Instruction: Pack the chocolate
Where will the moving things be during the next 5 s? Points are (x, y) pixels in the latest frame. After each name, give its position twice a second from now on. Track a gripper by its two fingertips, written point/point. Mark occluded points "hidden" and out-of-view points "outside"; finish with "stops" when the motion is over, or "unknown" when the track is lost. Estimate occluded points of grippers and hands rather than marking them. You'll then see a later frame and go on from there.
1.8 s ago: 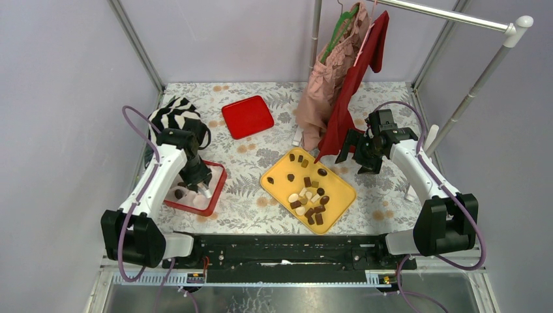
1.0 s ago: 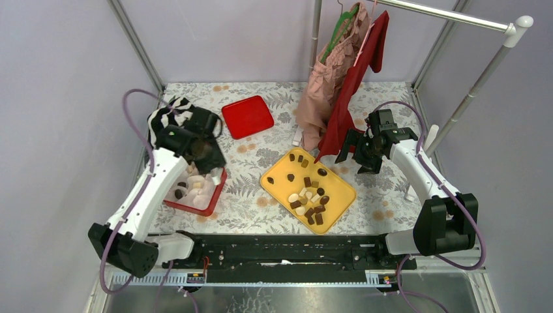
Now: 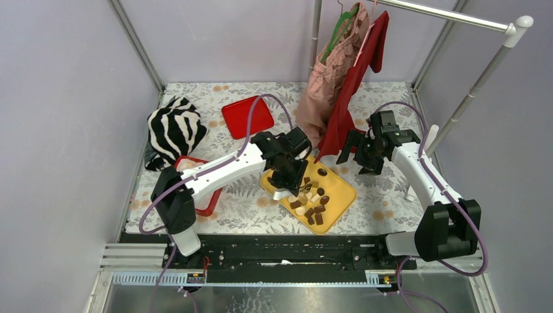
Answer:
metal tongs: (291, 189) (291, 191) (291, 192) (291, 191) (258, 185) (215, 184) (199, 186) (199, 187) (198, 185) (217, 171) (258, 169)
cream chocolate piece: (302, 192) (302, 192) (302, 192) (302, 190) hidden hidden hidden (203, 173) (203, 173) (203, 173) hidden
robot's left gripper: (287, 191)/(297, 194) (288, 194)/(296, 196) (286, 195)/(294, 198) (286, 195)/(293, 198) (269, 180)/(276, 180) (204, 194)/(210, 188) (192, 199)/(198, 195) (193, 202)/(199, 198) (191, 203)/(200, 197) (192, 165)/(201, 159) (267, 169)/(276, 170)

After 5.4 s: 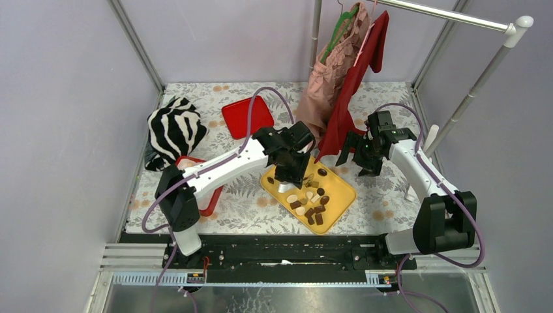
metal tongs: (296, 183) (299, 183) (298, 186) (297, 188) (296, 187) (259, 180) (216, 174) (215, 179) (215, 177) (216, 170) (259, 176)
brown rectangular chocolate: (308, 182) (308, 182) hidden hidden hidden hidden hidden hidden hidden (214, 175) hidden
robot's left gripper: (290, 183)/(299, 185) (292, 187)/(302, 188) (291, 189)/(301, 190) (291, 188)/(302, 190) (294, 188)/(298, 188) (265, 173)/(269, 172) (215, 175)/(219, 173) (214, 185)/(218, 183) (216, 184)/(222, 181) (213, 181)/(221, 178) (262, 165)/(269, 164)

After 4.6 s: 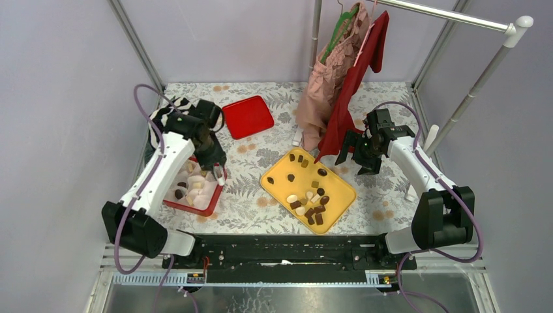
metal tongs: (216, 168) (273, 178) (295, 189) (301, 191) (304, 190) (287, 183) (242, 167) (216, 177) (207, 187) stops
brown square chocolate: (315, 184) (315, 184) (315, 184) (315, 184) (315, 183) (314, 182) hidden hidden hidden (211, 192) (211, 192)
robot's left gripper: (214, 169)/(221, 165) (276, 175)/(284, 175) (294, 191)/(302, 193) (297, 192)/(306, 194) (300, 191)/(309, 194) (300, 190)/(307, 192) (256, 163)/(264, 162) (210, 180)/(217, 176) (205, 196)/(213, 192) stops

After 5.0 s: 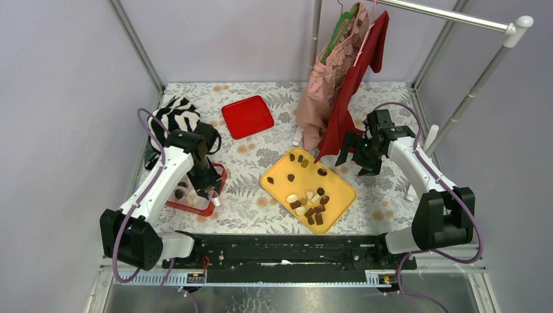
metal tongs: (208, 188) (208, 188) (239, 177) (279, 187) (303, 200) stops
robot's left gripper: (208, 197)/(216, 193) (207, 196)/(216, 192) (214, 170)/(222, 166) (286, 187)/(294, 189) (303, 203)/(311, 207) (302, 205)/(310, 209) (299, 207)/(307, 211) (297, 203)/(306, 207) stops

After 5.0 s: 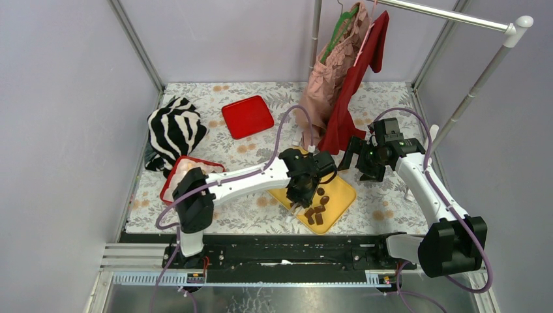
metal tongs: (303, 202) (218, 189) (211, 206) (210, 208) (210, 208) (216, 173) (255, 153) (275, 147) stops
robot's left gripper: (297, 202)/(304, 205) (224, 185)/(231, 182) (212, 209)/(218, 205) (208, 214)/(214, 210) (207, 214)/(214, 209) (213, 173)/(219, 169) (256, 153)/(261, 152) (273, 148)/(278, 148) (266, 135)/(279, 137) (233, 124)/(246, 119) (224, 135)/(230, 131)

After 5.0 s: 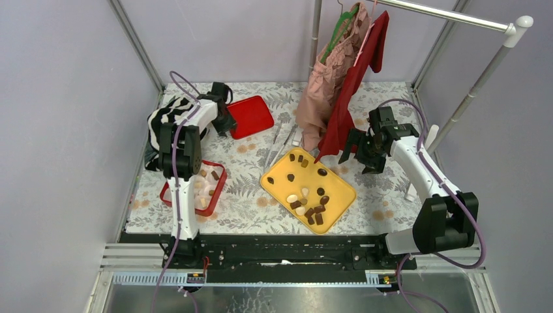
red lid: (248, 117) (245, 117) (247, 120) (249, 129) (251, 131) (250, 133) (246, 133) (243, 127) (221, 115) (176, 140) (179, 131)
robot's left gripper: (224, 135)/(230, 131) (218, 122)/(218, 122) (221, 138)/(221, 138) (221, 147)/(221, 147) (226, 150)/(226, 150) (219, 146)/(236, 136) (234, 135)/(238, 130) (233, 127)/(234, 126) (208, 109)/(209, 108) (159, 129)/(161, 129) (178, 142)/(179, 143)
robot's right gripper: (340, 162)/(362, 171) (339, 155)/(361, 165) (286, 140)/(304, 144) (269, 130)/(284, 137) (266, 128)/(267, 129) (264, 130)/(265, 131) (261, 131)/(262, 131) (260, 127)/(260, 128) (263, 133)/(275, 139) (278, 148)/(295, 150) (279, 150)/(297, 151)

